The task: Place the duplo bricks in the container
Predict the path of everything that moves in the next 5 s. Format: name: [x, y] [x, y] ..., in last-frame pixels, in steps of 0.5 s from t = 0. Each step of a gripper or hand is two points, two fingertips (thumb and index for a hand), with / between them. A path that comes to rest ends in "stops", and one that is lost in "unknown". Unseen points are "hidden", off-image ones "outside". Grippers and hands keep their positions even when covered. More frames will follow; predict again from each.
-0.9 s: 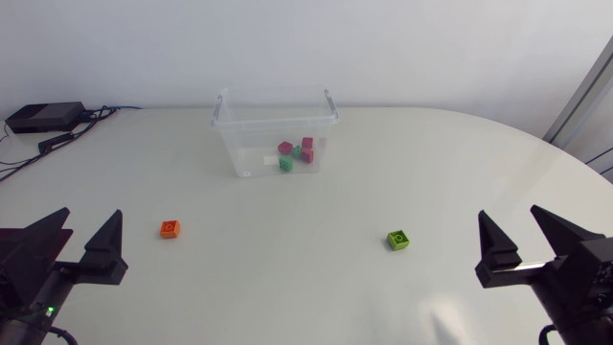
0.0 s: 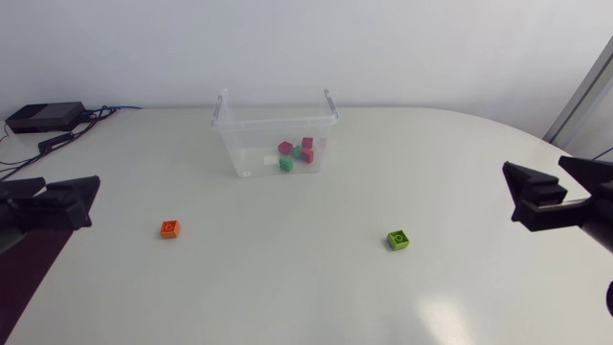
orange duplo brick: [170, 229] [170, 229] [170, 229] [174, 224] [181, 216] [202, 171] [231, 102] [244, 111] [245, 147] stops
lime green duplo brick: [397, 240] [397, 240] [397, 240] [400, 234] [405, 223] [414, 215] [425, 206] [428, 204] [427, 205] [426, 205] [423, 194]
human hand: outside outside [590, 334]/[582, 342] [563, 309]/[555, 319] [517, 269]/[510, 280] outside outside outside outside outside outside
robot's left gripper: [49, 186]/[107, 186] [88, 191]/[138, 190] [126, 213]/[166, 211] [156, 230]/[185, 229] [170, 228]/[183, 227] [186, 161]/[199, 161] [221, 88]/[234, 89] [238, 91]/[263, 92] [206, 68]/[246, 70] [161, 48]/[211, 53] [135, 53]/[189, 59]
robot's right gripper: [494, 170]/[553, 164] [462, 175]/[512, 174] [425, 198]/[467, 192] [397, 237]/[436, 225] [388, 249]/[424, 237] [400, 241]/[435, 229] [413, 231]/[446, 219] [417, 218]/[448, 205] [420, 216]/[443, 200] [420, 220]/[435, 205] [423, 214]/[429, 208]

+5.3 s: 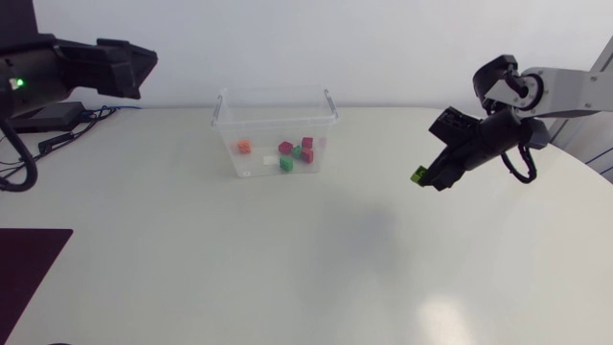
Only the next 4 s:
lime green duplo brick: [420, 176] [383, 130] [344, 88] [314, 83] [301, 114] [294, 162] stops
emerald green duplo brick: [285, 164] [285, 164] [285, 164] [285, 164] [278, 163] [266, 162] stops
robot's left gripper: [106, 60]/[163, 68] [66, 131]/[126, 145] [31, 172]/[96, 177] [14, 182]/[82, 183] [6, 185]/[75, 184] [25, 188]/[92, 190] [38, 189]/[103, 193] [45, 190]/[109, 196] [62, 202]/[120, 206]
robot's right gripper: [417, 186]/[424, 179] [380, 142]/[389, 134] [340, 95]/[351, 89] [313, 88]/[323, 84] [294, 101]/[319, 89] [368, 68]/[412, 55] [448, 99]/[505, 87] [501, 155]/[568, 146] [495, 187]/[558, 182]

